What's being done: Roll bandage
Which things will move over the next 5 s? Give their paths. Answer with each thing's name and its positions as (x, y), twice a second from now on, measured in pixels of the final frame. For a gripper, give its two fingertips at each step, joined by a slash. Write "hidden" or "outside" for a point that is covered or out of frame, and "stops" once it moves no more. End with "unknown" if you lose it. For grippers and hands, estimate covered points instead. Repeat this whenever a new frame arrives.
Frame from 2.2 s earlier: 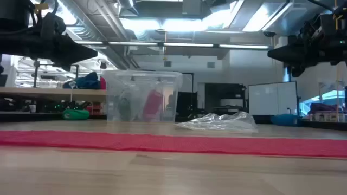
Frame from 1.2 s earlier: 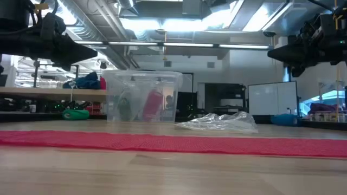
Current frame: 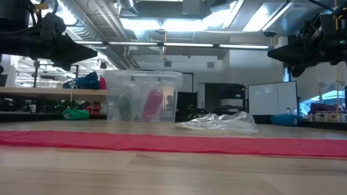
red bandage: (173, 144) (173, 144) (173, 144) (173, 144) (173, 144) (173, 144) (173, 144) (173, 144) (193, 142) (218, 139) (197, 119)
robot's left gripper: (97, 56)/(97, 56) (97, 56)/(97, 56) (97, 56)/(97, 56) (98, 48)/(98, 48) (98, 51)/(98, 50) (98, 50)/(98, 50) (98, 50)/(98, 50) (98, 50)/(98, 50) (97, 53)/(97, 53) (98, 53)/(98, 53) (114, 27)/(114, 26)
robot's right gripper: (268, 55)/(268, 56) (268, 55)/(267, 55) (268, 41)/(268, 41) (265, 10)/(265, 10) (263, 11)/(263, 11) outside outside outside outside outside (276, 39)/(274, 38)

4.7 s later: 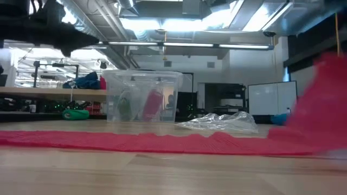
red bandage: (228, 138) (176, 106) (163, 106) (165, 106) (165, 107) (165, 108) (165, 108) (163, 103) (155, 95) (152, 89) (159, 89)
robot's left gripper: (100, 41)/(100, 41) (131, 14)/(131, 14) outside (184, 21)/(185, 18) (188, 22)/(190, 14) (190, 34)/(192, 28) (193, 31)/(194, 28) (193, 24)/(193, 24) outside outside outside
robot's right gripper: outside (250, 35)/(249, 33) (213, 39)/(212, 37) (206, 38)/(205, 37) (204, 36)/(203, 36) (206, 39)/(204, 38) (205, 40)/(204, 40) (210, 38)/(208, 37) outside/(244, 4) outside/(216, 7) (211, 5)/(213, 15)

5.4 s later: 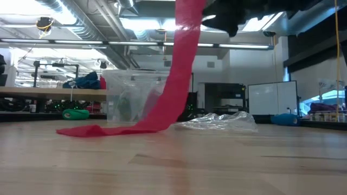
red bandage: (165, 89) (170, 80) (175, 76) (176, 75) (176, 76) (172, 73) (175, 71) (186, 65) (206, 59) (223, 53) (226, 32)
robot's left gripper: outside outside outside outside outside outside outside outside outside (183, 5)/(183, 5) (194, 15)/(194, 15)
robot's right gripper: (202, 14)/(202, 24) (211, 13)/(210, 25) (213, 32)/(213, 38) (208, 18)/(208, 30) (191, 15)/(191, 21) (190, 12)/(190, 13) (190, 15)/(190, 15) outside outside outside outside

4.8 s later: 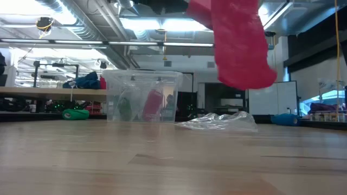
red bandage: (236, 38) (209, 24) (220, 21) (221, 24) (222, 27) (229, 30) (236, 36) (235, 43) (241, 71) (242, 82) (243, 76)
robot's left gripper: (192, 12)/(192, 12) (195, 13)/(195, 13) (198, 3)/(198, 3) (196, 10)/(196, 10) (197, 35)/(197, 35) (204, 24)/(204, 24) (206, 16)/(206, 16) (206, 33)/(206, 33) (214, 64)/(214, 64) stops
robot's right gripper: outside outside outside outside outside outside (189, 42)/(191, 44) (192, 35)/(195, 43) (199, 43)/(201, 53) (213, 36)/(211, 53) (203, 11)/(203, 28)

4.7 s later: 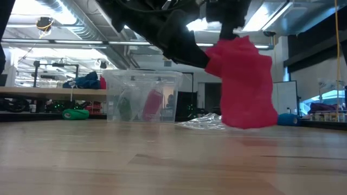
red bandage: (243, 81) (242, 72) (248, 68) (242, 68) (229, 82) (221, 101) (220, 105) (223, 94) (230, 78) (240, 57) (249, 35)
robot's left gripper: (213, 66)/(213, 66) (214, 65)/(214, 65) (216, 62)/(216, 62) (216, 61)/(216, 61) (196, 85)/(196, 86) (198, 84)/(198, 85) (204, 70)/(204, 70) (206, 36)/(206, 36) (200, 15)/(200, 15) (199, 9)/(199, 9) outside
robot's right gripper: (222, 37)/(222, 52) (232, 15)/(227, 33) (255, 15)/(246, 33) (239, 18)/(236, 31) (225, 10)/(223, 21) (246, 32)/(241, 42) (254, 86)/(245, 91) (257, 92)/(245, 100) (258, 114)/(243, 115) (238, 116)/(236, 116) (267, 11)/(267, 12)

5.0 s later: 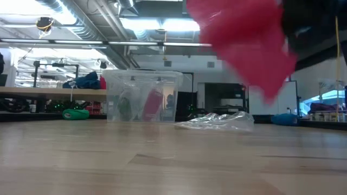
red bandage: (249, 35) (240, 39) (230, 42) (223, 49) (216, 57) (212, 59) (210, 59) (209, 60) (215, 61) (216, 61) (212, 61)
robot's left gripper: outside (187, 23)/(187, 23) (208, 65)/(208, 65) (210, 65)/(210, 64) (204, 12)/(204, 11) (193, 12)/(193, 11) (194, 11)/(194, 11) (193, 10)/(193, 10) outside outside outside
robot's right gripper: (267, 11)/(267, 12) outside outside (225, 28)/(229, 28) (259, 35)/(254, 43) (228, 43)/(226, 48) (216, 33)/(215, 38) (214, 20)/(214, 20) (215, 20)/(215, 20) (216, 36)/(216, 38) (220, 16)/(217, 25)

